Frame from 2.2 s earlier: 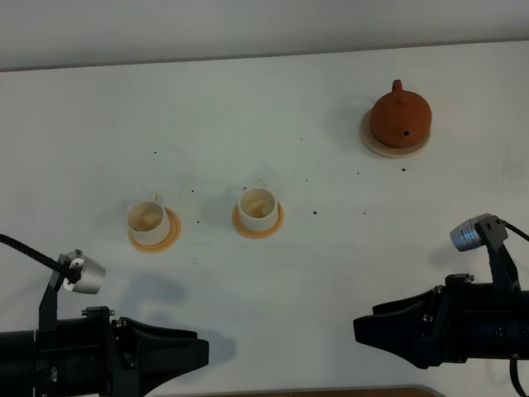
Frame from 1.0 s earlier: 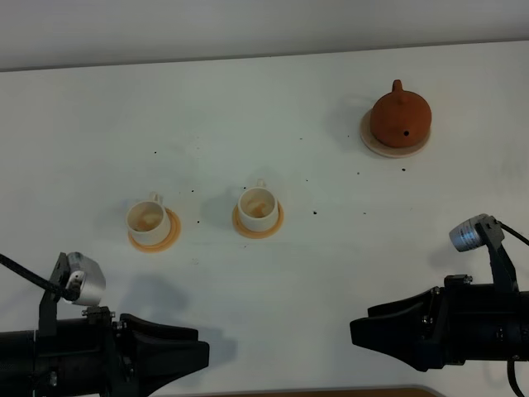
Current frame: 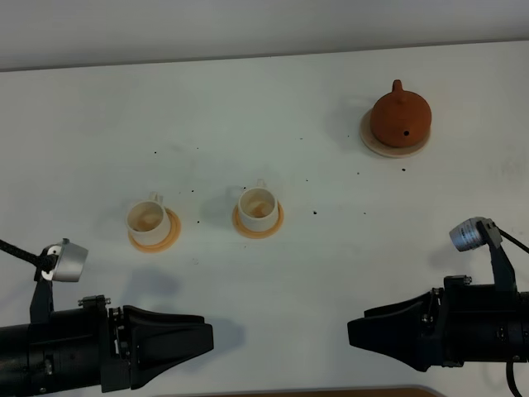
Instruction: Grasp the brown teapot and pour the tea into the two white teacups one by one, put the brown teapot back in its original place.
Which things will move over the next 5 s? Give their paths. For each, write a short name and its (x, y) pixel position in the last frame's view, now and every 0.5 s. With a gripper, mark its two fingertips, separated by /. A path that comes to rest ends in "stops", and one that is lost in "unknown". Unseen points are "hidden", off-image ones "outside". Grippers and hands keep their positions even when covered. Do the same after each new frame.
left gripper: (212, 337)/(203, 323) (212, 319)/(203, 306) (212, 309)/(203, 297) (212, 298)/(203, 285) (206, 274)/(197, 262) (168, 266)/(156, 258) (136, 278)/(124, 272) outside outside outside outside
right gripper: (349, 333)/(365, 317) (345, 315)/(360, 298) (342, 307)/(357, 290) (340, 300)/(355, 284) (338, 287)/(355, 270) (345, 238)/(367, 221) (359, 201)/(386, 184) (361, 186)/(389, 171) (357, 176)/(385, 161) (354, 165)/(381, 152) (340, 155)/(369, 141)

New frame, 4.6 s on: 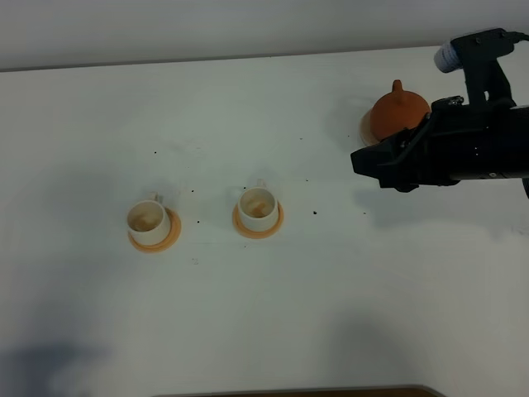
right gripper: (353, 162)/(380, 150) (336, 144)/(366, 132) (322, 88)/(355, 96) (362, 59)/(393, 48) (377, 83)/(408, 70) (382, 82)/(413, 71) (387, 81)/(418, 71) (394, 83)/(425, 72) (405, 87)/(435, 75) (417, 90)/(448, 80) (423, 92)/(453, 81)

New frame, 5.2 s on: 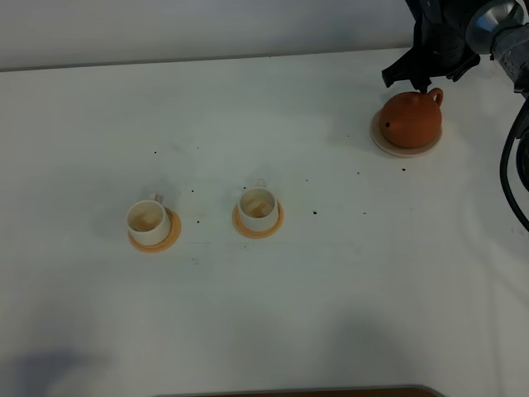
brown clay teapot: (411, 119) (411, 119) (415, 118) (415, 118) (415, 118) (415, 118) (417, 117) (418, 117) (422, 120) (422, 123) (418, 125)
round beige saucer: (406, 131) (406, 131) (409, 129) (409, 129) (409, 129) (410, 129) (411, 128) (412, 127) (417, 130) (419, 134) (418, 137)
right gripper: (423, 93)/(454, 81) (427, 89)/(457, 76) (439, 94)/(472, 81) (441, 94)/(473, 82) (437, 95)/(469, 84) (441, 94)/(473, 80) (446, 97)/(478, 84) (447, 100)/(479, 89) (452, 111)/(485, 100) (459, 127)/(492, 114) (457, 145)/(491, 133)

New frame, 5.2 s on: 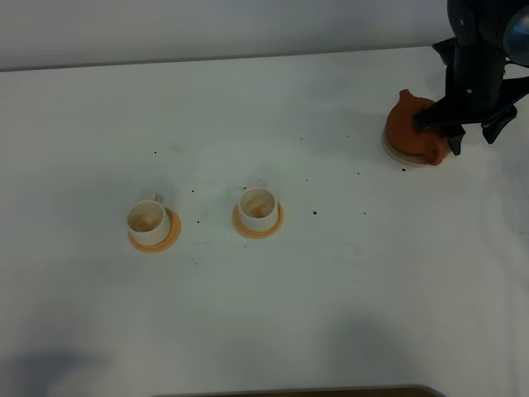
right gripper: (456, 154)/(490, 143) (469, 151)/(504, 139) (480, 123)/(517, 110) (452, 119)/(486, 111) (429, 124)/(461, 119) (431, 141)/(462, 133) (433, 152)/(463, 142) (436, 156)/(465, 146) (437, 160)/(466, 149) (434, 155)/(463, 145) (439, 152)/(458, 145)

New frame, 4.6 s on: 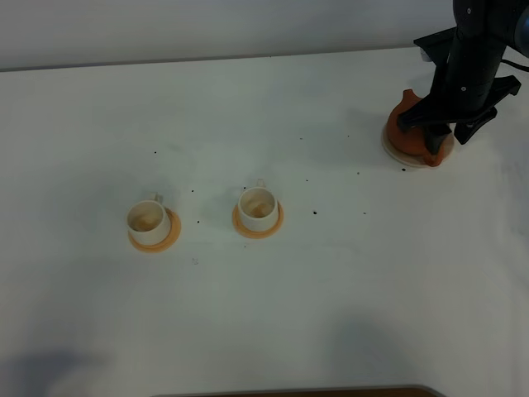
brown clay teapot: (418, 127) (421, 126) (421, 125) (427, 123) (419, 103) (345, 98) (259, 138) (202, 171) (186, 186) (185, 192) (184, 191)
right gripper: (433, 154)/(462, 144) (441, 151)/(456, 146) (444, 151)/(455, 146) (450, 147)/(460, 142) (441, 126)/(451, 121) (372, 121)/(382, 116) (290, 159)/(299, 153) (237, 187)/(244, 181) (219, 196)/(226, 190) (217, 196)/(222, 188) (218, 193)/(220, 183)

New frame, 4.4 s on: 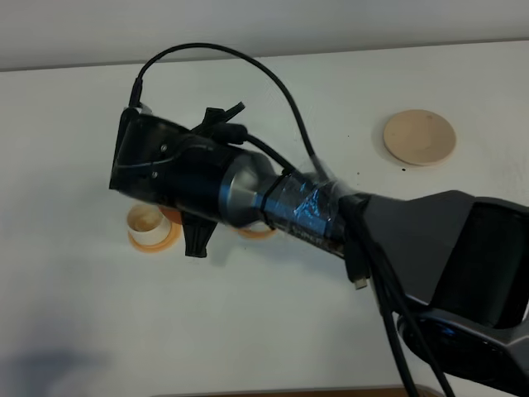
brown clay teapot: (185, 192) (184, 192) (183, 191) (183, 190) (182, 191) (183, 192) (180, 187) (179, 186) (179, 185) (177, 182) (177, 179)
right gripper: (217, 197)/(222, 189) (218, 194)/(220, 184) (219, 191)/(218, 179) (220, 188)/(217, 174) (219, 189)/(215, 176) (220, 189)/(215, 176) (219, 182)/(211, 170) (216, 180)/(209, 168) (214, 178)/(207, 166) (213, 174)/(205, 162) (212, 168)/(203, 156)

